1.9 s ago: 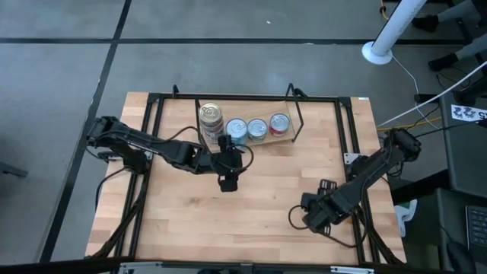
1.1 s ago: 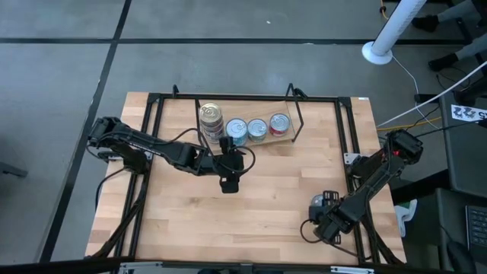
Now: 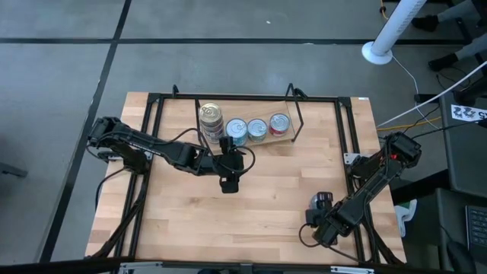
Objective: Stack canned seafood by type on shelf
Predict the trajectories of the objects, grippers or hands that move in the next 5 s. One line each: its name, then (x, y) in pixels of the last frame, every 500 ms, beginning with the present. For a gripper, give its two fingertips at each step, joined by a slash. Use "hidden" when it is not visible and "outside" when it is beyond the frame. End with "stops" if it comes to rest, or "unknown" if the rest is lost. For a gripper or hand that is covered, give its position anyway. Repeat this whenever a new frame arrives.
small red seafood can: (319, 205) (319, 205) (318, 204) (315, 200) (306, 188) (295, 179) (287, 177) (278, 173) (274, 154) (278, 130) (279, 120)
robot's left gripper: (246, 155)/(248, 170) (246, 155)/(248, 170) (246, 155)/(248, 170) (246, 155)/(248, 170) (246, 155)/(248, 170) (246, 155)/(247, 170) (246, 154)/(247, 169) (246, 154)/(247, 169) (244, 154)/(245, 170) (233, 150)/(234, 166) (230, 148)/(231, 165)
robot's right gripper: (320, 226)/(318, 212) (319, 220)/(318, 210) (319, 214)/(319, 211) (316, 210)/(316, 210) (307, 200)/(307, 200) (297, 188)/(297, 188) (290, 187)/(290, 187) (282, 184)/(282, 184) (278, 164)/(278, 164) (280, 144)/(280, 144) (284, 130)/(284, 130)

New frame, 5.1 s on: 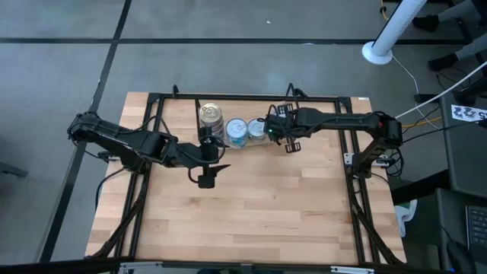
robot's left gripper: (229, 148)/(230, 165) (229, 148)/(230, 165) (229, 148)/(230, 165) (229, 147)/(229, 164) (205, 131)/(206, 149) (196, 129)/(197, 146) (200, 139)/(200, 153) (188, 142)/(186, 157) (189, 144)/(187, 158) (192, 144)/(191, 158) (193, 145)/(193, 159)
robot's right gripper: (285, 128)/(285, 128) (283, 129)/(283, 129) (282, 130)/(282, 127) (287, 122)/(285, 115) (293, 116)/(294, 108) (306, 123)/(308, 114) (296, 137)/(297, 131) (299, 144)/(299, 137) (307, 144)/(308, 137) (307, 145)/(307, 139) (305, 140)/(307, 134)

